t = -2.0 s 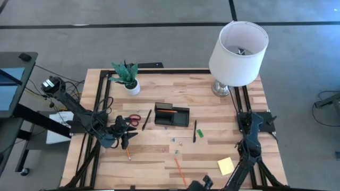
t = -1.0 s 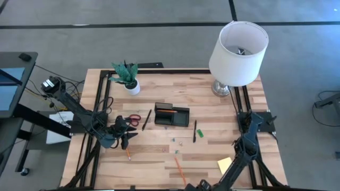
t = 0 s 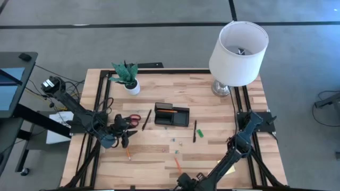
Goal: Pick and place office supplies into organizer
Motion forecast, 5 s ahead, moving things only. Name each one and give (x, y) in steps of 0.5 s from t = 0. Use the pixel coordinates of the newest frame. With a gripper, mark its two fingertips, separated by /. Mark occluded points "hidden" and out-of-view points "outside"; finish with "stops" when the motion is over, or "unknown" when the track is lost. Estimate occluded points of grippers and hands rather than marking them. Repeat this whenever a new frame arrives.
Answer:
orange pencil: (181, 172) (180, 172) (180, 172) (179, 172) (177, 161) (176, 151) (172, 132) (166, 113) (163, 108) (163, 104) (164, 108)
robot's right gripper: outside/(189, 188) outside/(190, 188) outside/(191, 190) (189, 188)/(189, 188) (190, 184)/(190, 184) (193, 171)/(193, 171) (183, 143)/(183, 143) (178, 128)/(178, 128) (177, 125)/(177, 125) (175, 126)/(175, 126) (174, 123)/(174, 123)

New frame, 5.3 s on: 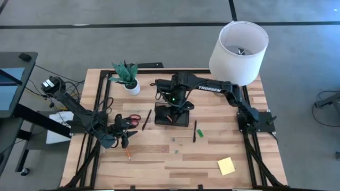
orange pencil: (164, 110) (165, 111) (166, 112) (167, 112) (169, 111) (170, 111) (170, 111) (170, 111) (170, 110) stops
robot's right gripper: (174, 122)/(174, 122) (175, 119)/(175, 119) (176, 122)/(176, 122) (174, 119)/(177, 118) (174, 118)/(177, 117) (185, 116)/(185, 116) (180, 148)/(180, 148) (180, 130)/(180, 130) (179, 118)/(179, 118) (175, 110)/(175, 110) (170, 117)/(170, 117)

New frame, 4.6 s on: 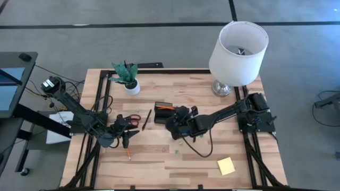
robot's left gripper: (138, 127)/(140, 131) (138, 128)/(140, 132) (139, 129)/(140, 134) (157, 120)/(157, 126) (180, 113)/(178, 120) (181, 113)/(179, 120) (183, 113)/(182, 120) (184, 112)/(183, 117) (184, 115)/(184, 115) (186, 111)/(186, 112) (189, 107)/(189, 108)
robot's right gripper: (174, 110)/(174, 110) (168, 125)/(168, 125) (172, 139)/(172, 139) (195, 142)/(195, 142) (198, 150)/(198, 150) (206, 152)/(206, 152) stops

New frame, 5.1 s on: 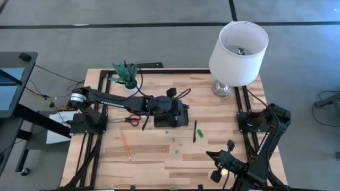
robot's left gripper: (189, 107)/(189, 107) (185, 103)/(185, 104) (179, 104)/(179, 104) (176, 102)/(177, 105) (176, 96)/(178, 101) (147, 111)/(149, 116) (138, 149)/(141, 153) (129, 161)/(132, 165) (126, 157)/(130, 159) (127, 157)/(131, 159) (124, 159)/(128, 160)
robot's right gripper: (206, 152)/(206, 152) (206, 152)/(206, 152) (206, 152)/(206, 152) (204, 149)/(204, 149) (198, 143)/(198, 143) (195, 140)/(195, 140) (193, 136)/(193, 136) (190, 125)/(190, 125) stops

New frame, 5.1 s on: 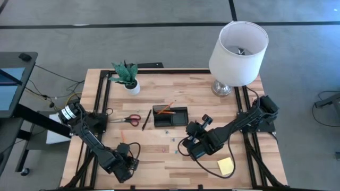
orange pencil: (124, 145) (122, 144) (122, 144) (122, 144) (125, 144) (133, 143) (143, 136) (152, 124) (151, 119) (152, 114) (157, 113)
robot's left gripper: (122, 160)/(127, 161) (115, 156)/(120, 157) (117, 158)/(122, 159) (117, 157)/(122, 158) (119, 159)/(121, 159) (124, 156)/(124, 156) (130, 157)/(130, 157) (135, 135)/(135, 135) (139, 117)/(139, 117) (139, 117)/(139, 117) (142, 113)/(142, 113)
robot's right gripper: (189, 125)/(189, 125) (189, 125)/(189, 125) (189, 125)/(189, 125) (189, 125)/(189, 125) (189, 125)/(189, 125) (189, 125)/(189, 125) (189, 125)/(189, 125) (190, 128)/(190, 128) (191, 134)/(191, 134) stops

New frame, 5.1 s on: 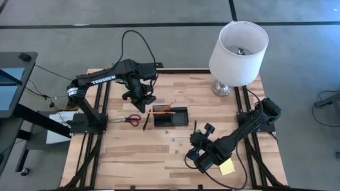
orange pencil: (158, 112) (158, 110) (159, 111) (160, 112) (160, 112) (160, 112) (160, 112) (160, 112) (161, 113) (162, 115) (164, 117)
robot's left gripper: (143, 112)/(143, 112) (145, 111)/(146, 111) (149, 115)/(152, 115) (147, 99)/(148, 101) (130, 109)/(132, 112) (138, 129)/(140, 131) (142, 128)/(143, 130) (145, 125)/(147, 126) (144, 122)/(146, 124) (144, 121)/(145, 122) (144, 128)/(145, 128)

